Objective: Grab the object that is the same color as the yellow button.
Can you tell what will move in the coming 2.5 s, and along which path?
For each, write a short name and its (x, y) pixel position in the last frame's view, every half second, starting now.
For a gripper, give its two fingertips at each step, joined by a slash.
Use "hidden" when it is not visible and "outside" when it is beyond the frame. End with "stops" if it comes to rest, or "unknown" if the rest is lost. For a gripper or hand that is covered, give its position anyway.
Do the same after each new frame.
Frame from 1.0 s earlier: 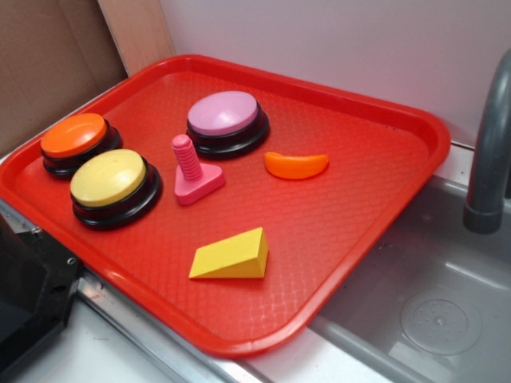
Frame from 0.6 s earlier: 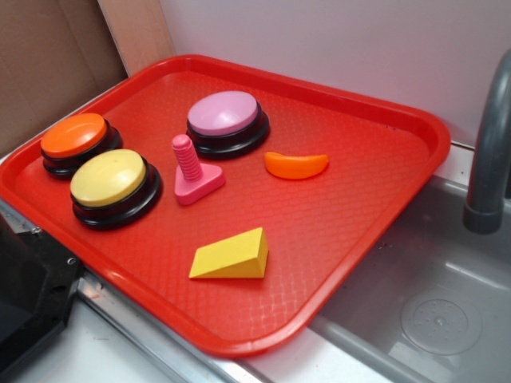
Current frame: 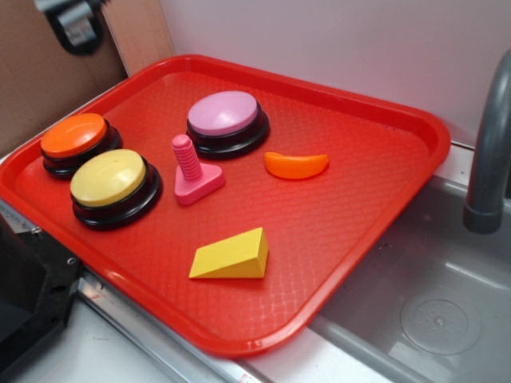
robot's right gripper: outside/(101, 27) (218, 88)/(200, 131) (268, 161)/(256, 216) (269, 221)/(251, 286) (260, 240)/(248, 304) (260, 246)/(253, 295)

